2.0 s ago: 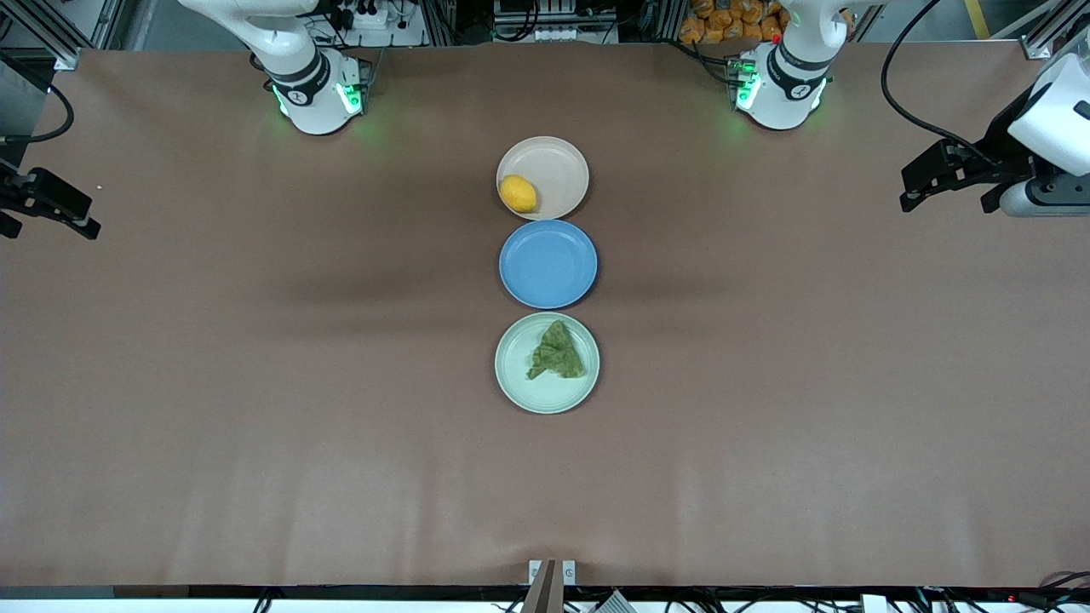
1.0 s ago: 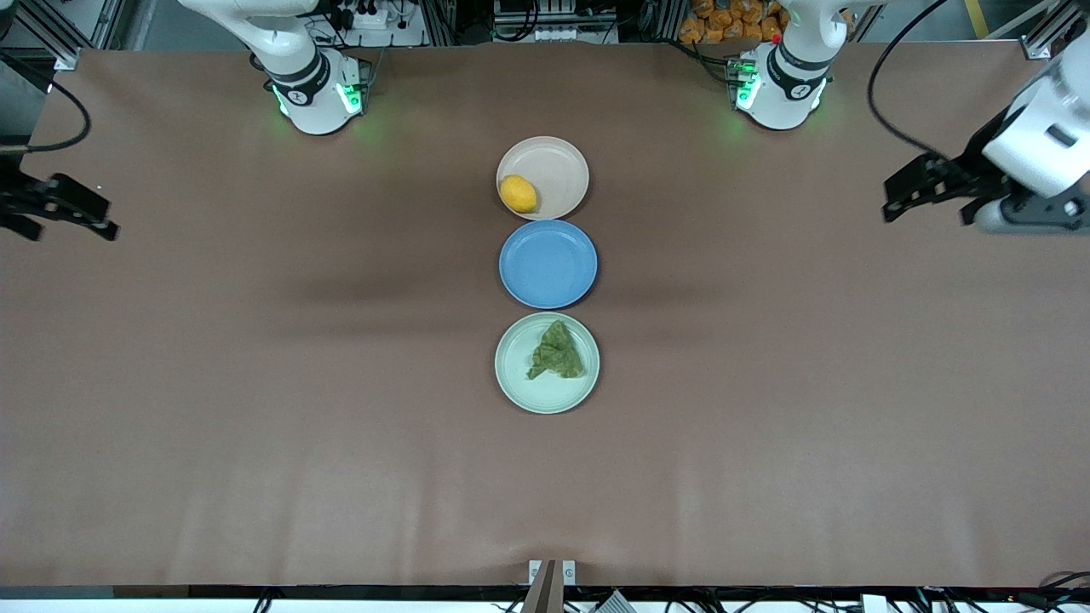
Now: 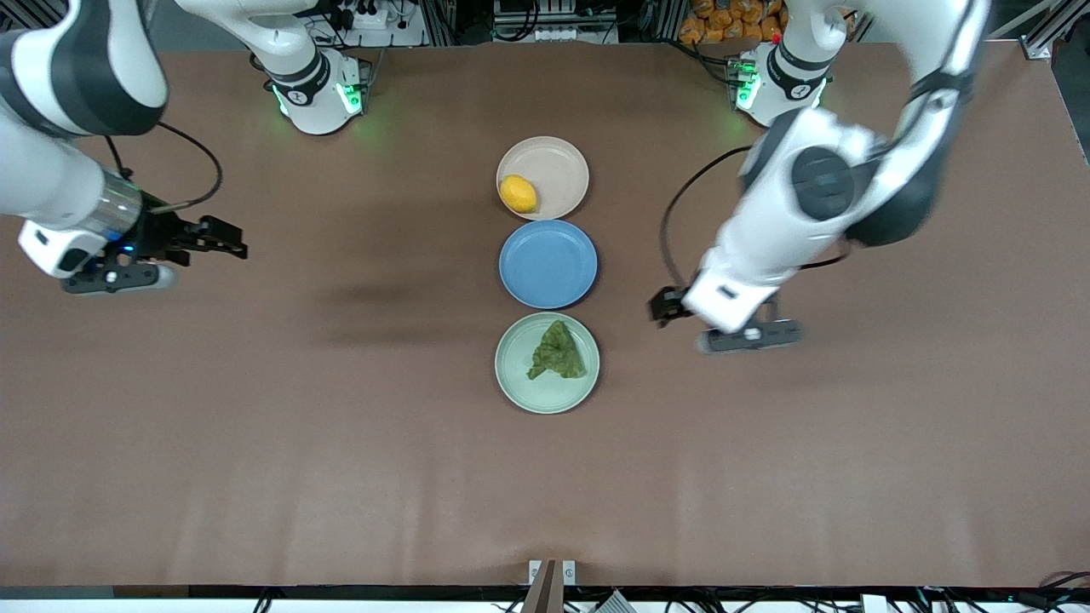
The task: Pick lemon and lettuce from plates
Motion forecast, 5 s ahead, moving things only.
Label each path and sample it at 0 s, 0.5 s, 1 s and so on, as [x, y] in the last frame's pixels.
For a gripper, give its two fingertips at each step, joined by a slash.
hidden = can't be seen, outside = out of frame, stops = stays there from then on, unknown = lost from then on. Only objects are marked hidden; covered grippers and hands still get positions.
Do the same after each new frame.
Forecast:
green lettuce leaf: [555, 352] [555, 352] [555, 352] [555, 352] [555, 353] [556, 355] [573, 363] [646, 370] [740, 363] [775, 355] [811, 348]
robot's left gripper: [660, 322]/[715, 316] [571, 346]/[616, 337] [551, 358]/[589, 351] [544, 357]/[578, 352] [546, 356]/[573, 352] [557, 358]/[559, 358] [566, 366]/[568, 365] [642, 374]/[645, 374] [755, 366]/[757, 366] [834, 350]/[837, 350] [826, 349]/[828, 349]
robot's right gripper: [192, 259]/[245, 252] [202, 262]/[254, 255] [206, 269]/[256, 264] [207, 268]/[254, 266] [222, 265]/[267, 264] [220, 267]/[264, 267] [232, 268]/[276, 266] [306, 258]/[350, 247] [402, 229]/[447, 212] [461, 201]/[502, 179] [494, 181]/[531, 162]

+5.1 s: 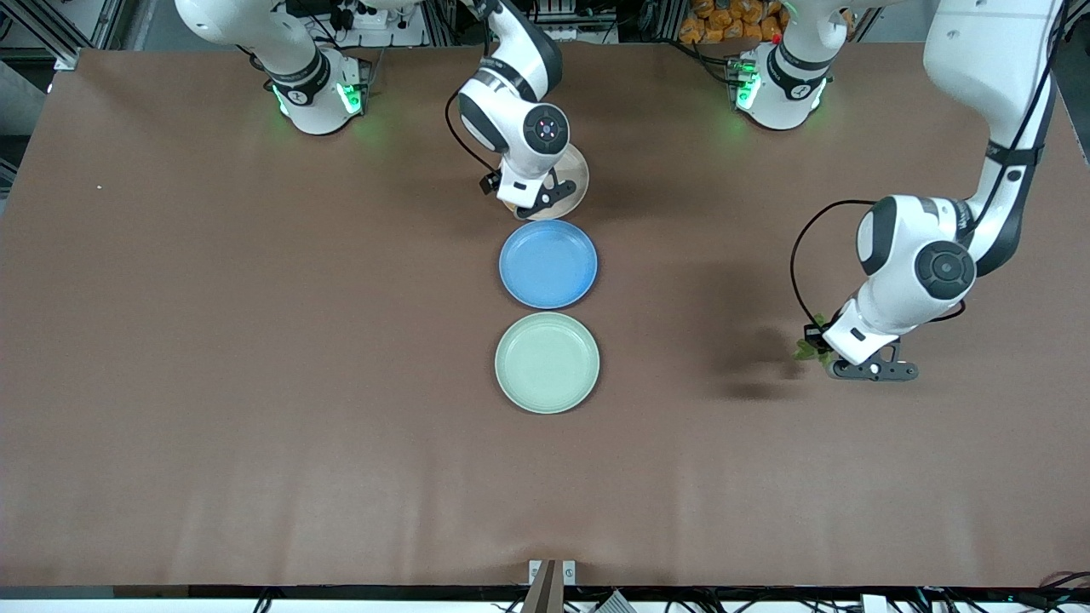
yellow lemon: hidden hidden hidden [526, 197] [530, 198] hidden [303, 358] [273, 371] [258, 385] [249, 392] [252, 392]
green lettuce leaf: [819, 346] [803, 353] stops
robot's left gripper: [822, 350]/[824, 350] [808, 358]/[816, 359] [794, 365]/[838, 368] [822, 348]/[877, 351] [872, 304]/[937, 305] [909, 267]/[982, 266] [933, 231]/[1010, 228] [950, 225]/[1026, 219] stops
robot's right gripper: [493, 185]/[529, 166] [491, 198]/[526, 179] [502, 197]/[526, 184] [513, 198]/[539, 185] [511, 213]/[540, 201] [482, 236]/[516, 227] [353, 314]/[390, 314] [262, 355]/[295, 358] [248, 372]/[279, 375] [228, 376]/[267, 380] [219, 377]/[262, 379]

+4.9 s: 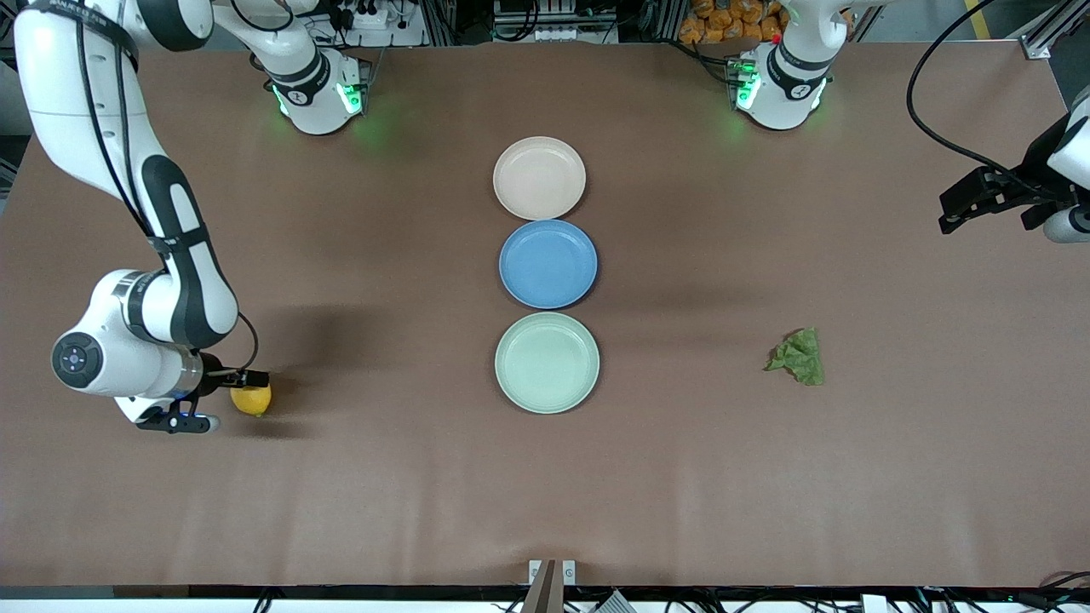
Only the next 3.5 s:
robot's right gripper: [220, 378]/[263, 381] [220, 342]/[265, 342] [157, 304]/[210, 301] [103, 277]/[163, 271] [50, 254]/[121, 251] [4, 225]/[82, 224] [6, 211]/[81, 216] [17, 205]/[90, 209]

